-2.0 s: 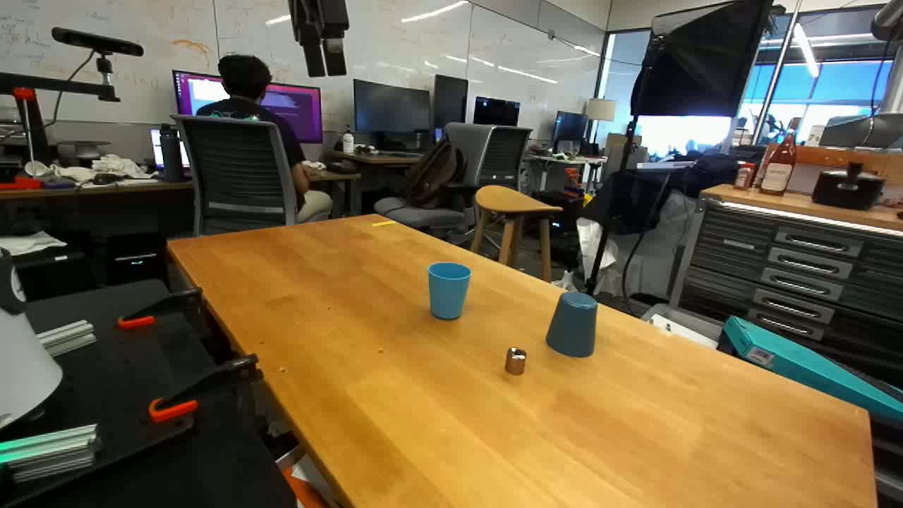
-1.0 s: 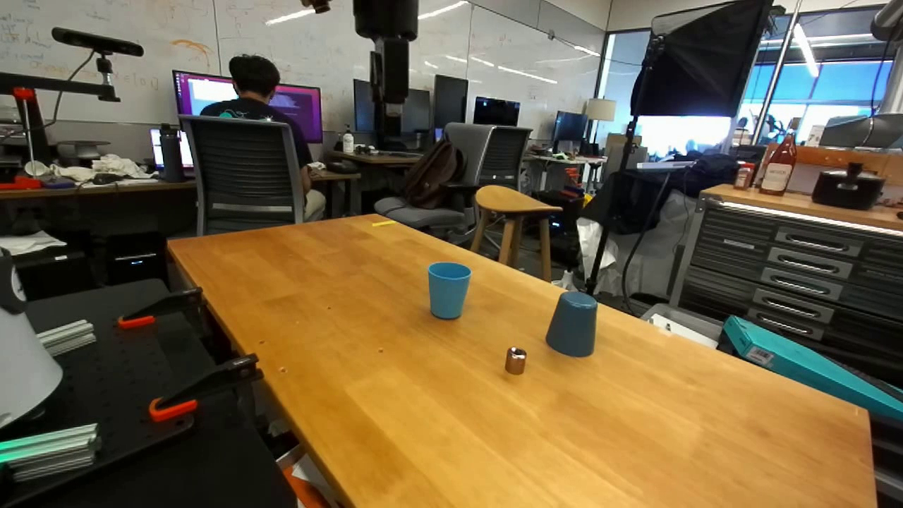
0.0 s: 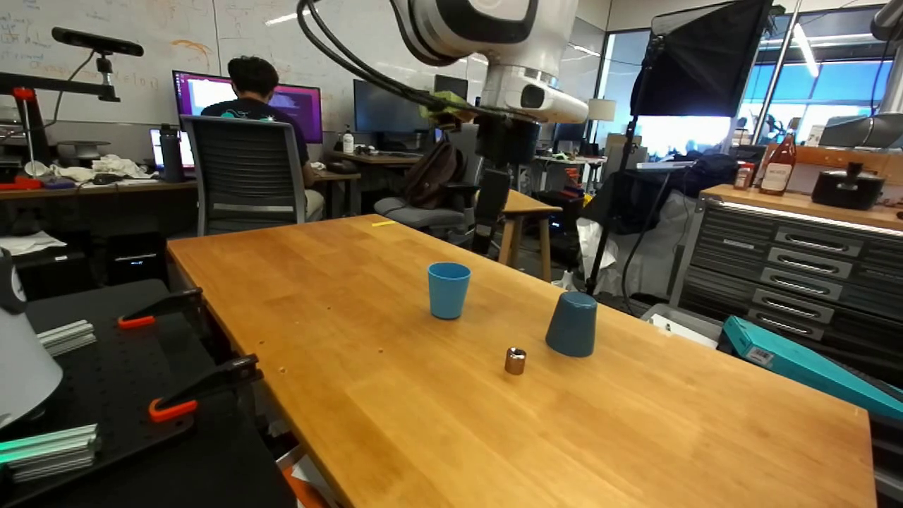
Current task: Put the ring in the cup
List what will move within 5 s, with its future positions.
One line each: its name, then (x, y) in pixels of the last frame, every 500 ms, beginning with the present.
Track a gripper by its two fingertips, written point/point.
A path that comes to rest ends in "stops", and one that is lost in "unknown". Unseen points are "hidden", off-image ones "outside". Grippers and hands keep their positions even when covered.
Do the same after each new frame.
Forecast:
shiny metal ring: (515, 361) (515, 361) (515, 361) (515, 361) (515, 361) (513, 361) (512, 361) (512, 361) (512, 362) (509, 334) (485, 273)
gripper: (480, 255)/(486, 242) (515, 324)/(526, 304) (519, 374)/(532, 349) (500, 371)/(517, 346) (509, 373)/(519, 359) (522, 377)/(530, 366) (523, 378)/(533, 364) (511, 377)/(530, 350) (505, 376)/(516, 360) (508, 361)/(513, 351) (477, 276)/(480, 269)

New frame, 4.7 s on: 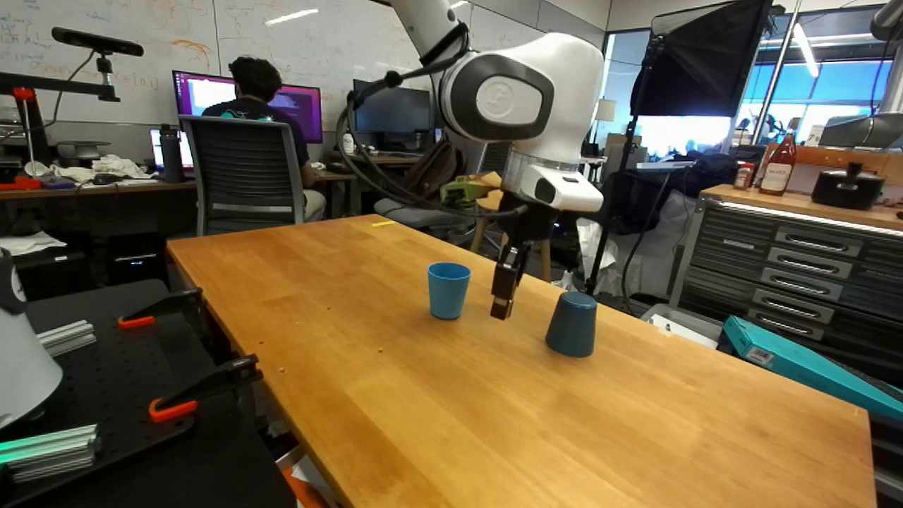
shiny metal ring: (504, 306) (469, 244) (465, 247) (463, 256) (465, 264) (461, 264) (458, 269) (454, 269) (443, 254) (424, 242) (423, 259)
light blue cup: (449, 291) (449, 291) (449, 291) (449, 291) (449, 291) (446, 292) (439, 295) (431, 297) stops
gripper: (499, 323)/(503, 314) (464, 252)/(467, 246) (448, 248)/(450, 241) (460, 270)/(462, 263) (461, 274)/(462, 267) (456, 274)/(458, 268) (454, 280)/(456, 274) (450, 284)/(453, 278) (440, 259)/(442, 253) (420, 252)/(422, 246) (417, 268)/(420, 261)

